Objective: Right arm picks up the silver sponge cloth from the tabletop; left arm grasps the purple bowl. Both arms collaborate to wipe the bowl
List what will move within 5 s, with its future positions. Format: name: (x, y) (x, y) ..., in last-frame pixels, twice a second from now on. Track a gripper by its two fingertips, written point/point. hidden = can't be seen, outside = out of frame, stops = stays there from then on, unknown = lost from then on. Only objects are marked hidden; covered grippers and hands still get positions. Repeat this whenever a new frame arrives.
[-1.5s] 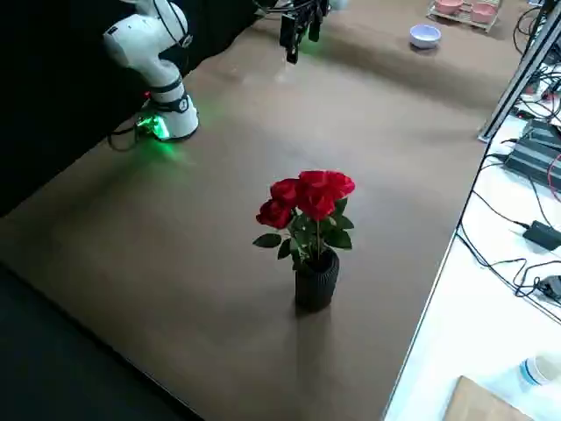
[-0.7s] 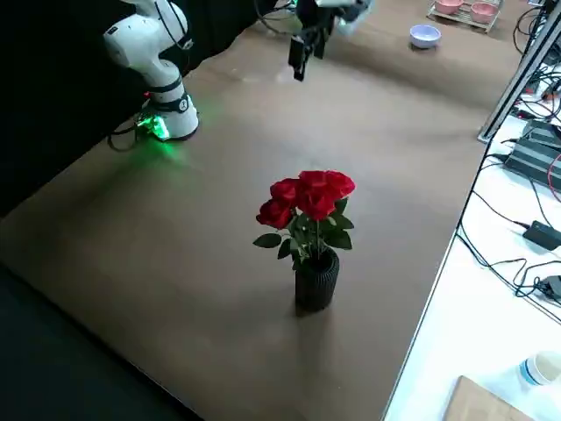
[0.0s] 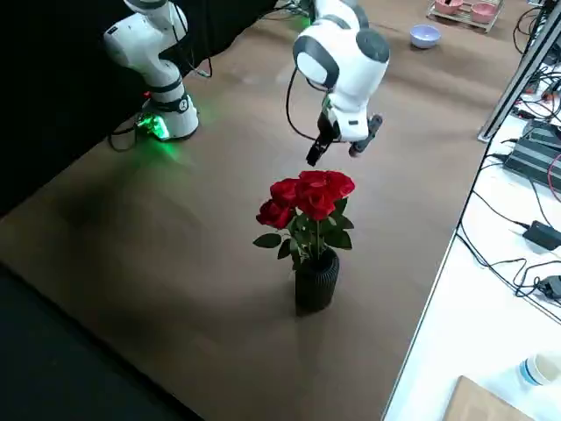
purple bowl: (425, 36) (426, 36) (428, 36) (428, 37) (422, 41) (409, 53) (390, 71) (371, 89) (366, 94) stops
robot's left gripper: (448, 0)/outside (432, 27)/(438, 18) (429, 30)/(432, 26) (434, 27)/(434, 26) (431, 29)/(431, 28) (403, 48)/(404, 48) (373, 73)/(373, 72) (371, 82)/(371, 81) stops
robot's right gripper: (312, 163)/(326, 144) (310, 189)/(319, 176) (309, 195)/(316, 185) (307, 196)/(312, 188) (308, 190)/(308, 190) (315, 185)/(315, 185) (347, 143)/(347, 143) (366, 91)/(366, 91) (365, 87)/(366, 87) (362, 95)/(362, 95) (363, 99)/(363, 98)

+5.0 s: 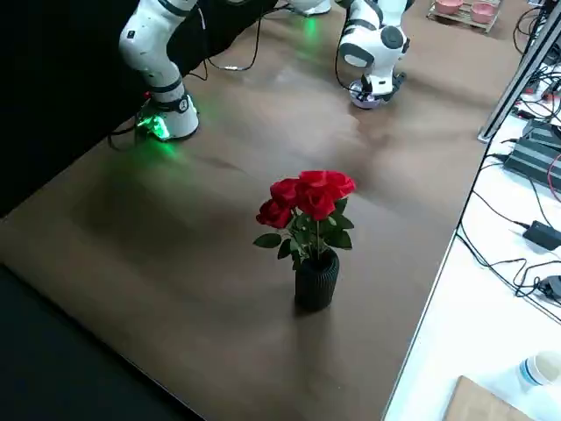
purple bowl: (366, 95) (365, 95) (365, 95) (365, 96) (377, 87) (398, 70) (415, 57) (426, 47) (437, 38) stops
silver sponge cloth: (368, 93) (367, 93) (365, 93) (360, 89) (351, 103) (342, 132) (337, 150) hidden hidden hidden hidden
robot's left gripper: (370, 84)/(370, 84) (371, 85)/(371, 84) (370, 85)/(371, 84) (368, 85)/(369, 85) (371, 85)/(371, 84) (380, 79)/(381, 78) (428, 36)/(428, 35) (448, 24)/(448, 23) (441, 29)/(441, 29) (436, 33)/(438, 31) (449, 26)/(455, 20)
robot's right gripper: (363, 99)/(363, 98) (370, 96)/(371, 95) (365, 99)/(365, 99) (356, 95)/(357, 95) (358, 86)/(358, 86) (354, 121)/(354, 120) (325, 167)/(325, 166) (299, 183)/(302, 180) (310, 181)/(324, 165) (330, 127)/(350, 102) (318, 70)/(339, 47)

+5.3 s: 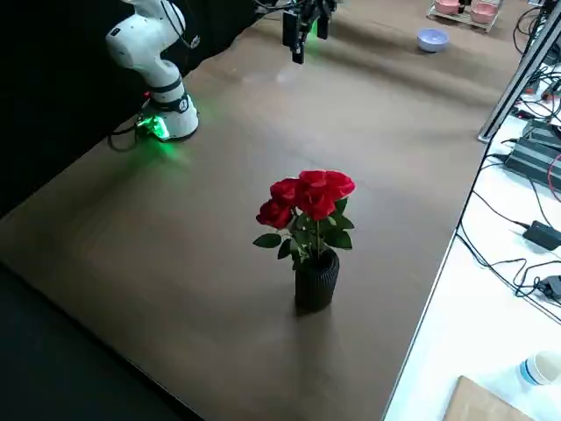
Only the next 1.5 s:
robot's left gripper: (462, 9)/(469, 1) outside outside outside

